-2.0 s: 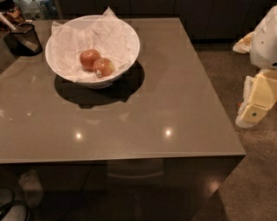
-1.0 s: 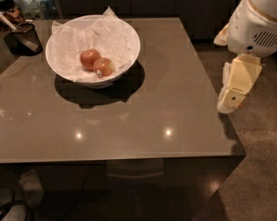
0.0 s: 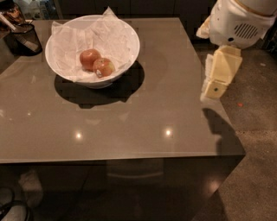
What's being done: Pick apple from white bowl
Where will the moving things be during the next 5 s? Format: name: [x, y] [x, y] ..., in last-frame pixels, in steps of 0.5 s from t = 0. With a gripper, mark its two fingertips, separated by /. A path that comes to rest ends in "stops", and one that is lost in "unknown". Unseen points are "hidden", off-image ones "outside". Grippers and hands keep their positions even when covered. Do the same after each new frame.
robot gripper: [206, 99]/[199, 34] [179, 88]/[175, 29] [167, 82]/[164, 26] [152, 75]/[152, 23] [136, 64]/[138, 25] [127, 57]/[129, 31] [122, 55]/[124, 33] [114, 53]/[117, 32] [107, 53]/[110, 32] [105, 57]/[109, 37] [103, 61]/[107, 41]

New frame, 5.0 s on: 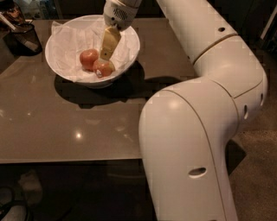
robot gripper: [103, 61]/[107, 41] [102, 63]/[107, 43] [100, 64]/[105, 44] [100, 67]/[105, 47] [101, 69]/[106, 50] [102, 71]/[107, 52] [103, 73]/[107, 54] [103, 75]/[108, 56] [103, 77]/[108, 58] [104, 78]/[108, 60] [104, 78]/[108, 61]

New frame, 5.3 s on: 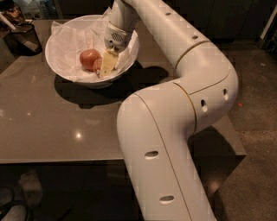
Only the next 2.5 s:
red apple with sticker: [103, 67] [103, 66] [103, 61] [98, 56] [92, 51] [86, 44]
robot gripper: [103, 78]/[108, 62] [103, 76]/[108, 61] [103, 73]/[107, 57] [99, 68]/[103, 52] [94, 64]/[98, 47] [89, 58]/[93, 41]

